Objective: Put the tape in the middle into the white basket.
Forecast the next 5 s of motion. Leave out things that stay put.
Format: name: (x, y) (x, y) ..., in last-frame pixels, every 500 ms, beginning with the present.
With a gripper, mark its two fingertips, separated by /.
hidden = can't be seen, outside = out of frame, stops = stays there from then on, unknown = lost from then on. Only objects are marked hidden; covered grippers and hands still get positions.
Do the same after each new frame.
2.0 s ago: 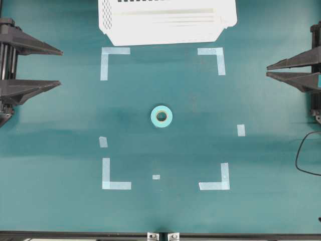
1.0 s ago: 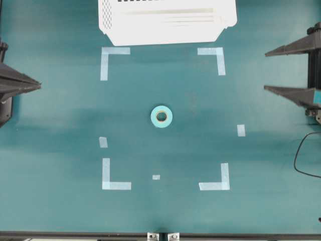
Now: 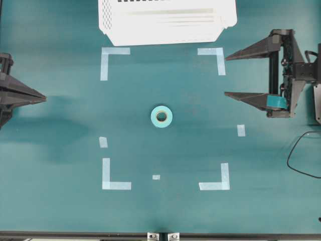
robot's right gripper: (231, 97)/(230, 55) (210, 101)/(210, 62) (199, 109)/(199, 73) (186, 112)/(187, 77) (178, 119)/(179, 85) (172, 123)/(173, 91) (166, 127)/(168, 95) (165, 128)/(167, 98) (162, 129)/(165, 99) (162, 130)/(165, 101) (160, 131)/(164, 102)

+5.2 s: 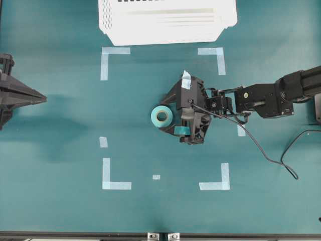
teal tape roll: (161, 116) (161, 116) (161, 116) (160, 108) (162, 93) (166, 65) (176, 23) hidden hidden hidden (189, 21)
robot's right gripper: (160, 131)/(163, 102) (160, 130)/(163, 103) (159, 126)/(161, 106) (157, 124)/(159, 102) (160, 103)/(163, 80) (162, 81)/(167, 58) (169, 31)/(179, 10) outside outside outside (174, 36)/(185, 3)

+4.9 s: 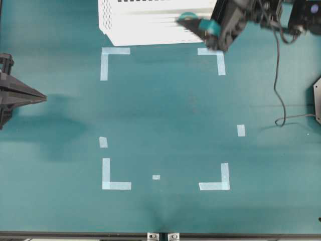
robot's right gripper: (176, 20)/outside (173, 82)/(177, 45) (181, 96)/(183, 59) (203, 102)/(203, 64) (230, 106)/(228, 69) (251, 107)/(250, 70) (277, 108)/(274, 71) (278, 108)/(277, 73) (279, 109)/(278, 75) (282, 110)/(280, 75) (283, 110)/(281, 76)

